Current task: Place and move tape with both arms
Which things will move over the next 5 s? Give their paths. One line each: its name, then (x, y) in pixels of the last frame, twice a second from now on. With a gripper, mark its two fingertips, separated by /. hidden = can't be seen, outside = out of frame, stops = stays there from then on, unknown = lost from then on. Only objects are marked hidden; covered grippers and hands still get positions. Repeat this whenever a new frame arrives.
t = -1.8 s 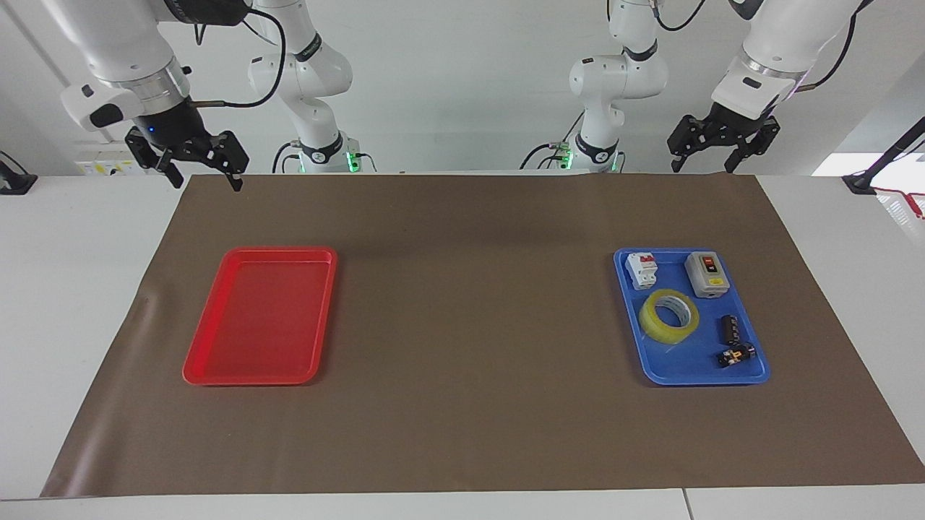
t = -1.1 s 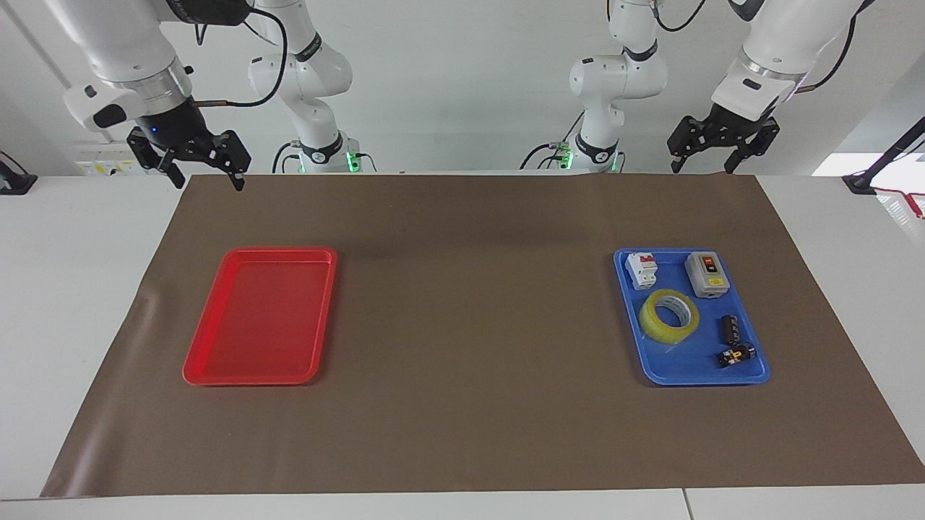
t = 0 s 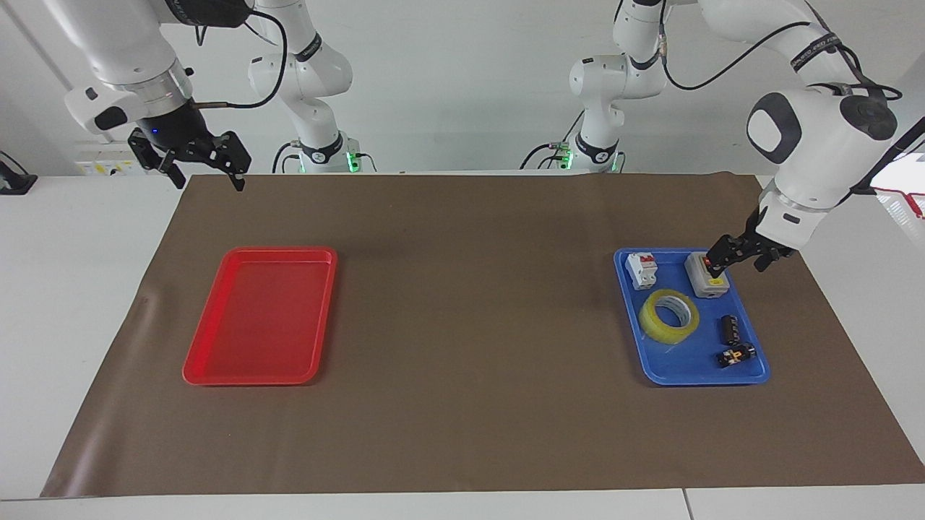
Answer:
yellow tape roll: (669, 316) (669, 316) (670, 316) (672, 316) (614, 302) (531, 293) (465, 307) (459, 315) stops
robot's left gripper: (716, 274)/(758, 268) (696, 304)/(734, 298) (684, 313)/(714, 307) (685, 316)/(694, 314) (678, 294)/(688, 291) (542, 286)/(551, 282) (470, 305)/(478, 302) (473, 311)/(481, 308) (480, 313)/(511, 297) (642, 236)/(684, 224) (696, 173)/(742, 170)
robot's right gripper: (183, 185)/(239, 187) (184, 185)/(240, 187) (184, 184)/(240, 187) (184, 184)/(239, 187) (184, 184)/(239, 187) (182, 184)/(238, 187) (182, 184)/(237, 187) (181, 184)/(236, 187) (181, 184)/(236, 187) (181, 183)/(236, 186) (251, 215)/(306, 213)

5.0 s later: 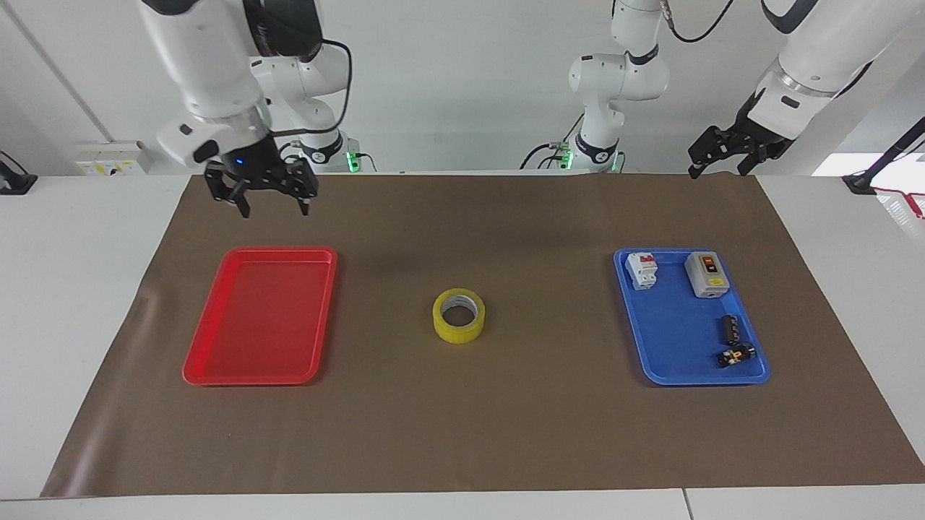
yellow tape roll: (458, 315) (458, 315) (458, 315) (457, 315) (451, 314) (368, 300) (277, 295) (261, 297) stops
robot's left gripper: (696, 174)/(742, 170) (696, 176)/(742, 175) (688, 177)/(735, 176) (676, 181)/(723, 181) (677, 180)/(724, 181) (676, 184)/(723, 184) (664, 197)/(710, 199) (665, 194)/(712, 196) (671, 185)/(719, 186) stops
robot's right gripper: (248, 213)/(303, 212) (372, 290)/(418, 286) (405, 321)/(446, 313) (416, 325)/(454, 313) (429, 325)/(439, 322) (337, 307)/(348, 305) (236, 316)/(247, 312) (234, 310)/(244, 307) (237, 311)/(246, 307) (239, 312)/(252, 308) (212, 301)/(259, 292)

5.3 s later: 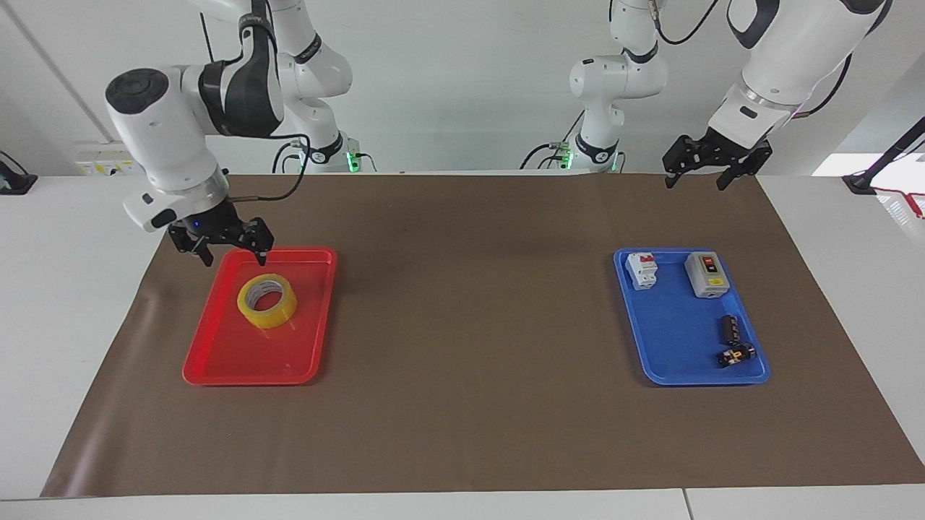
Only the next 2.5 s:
robot's right gripper: (211, 264)/(261, 263) (176, 165)/(230, 171) stops

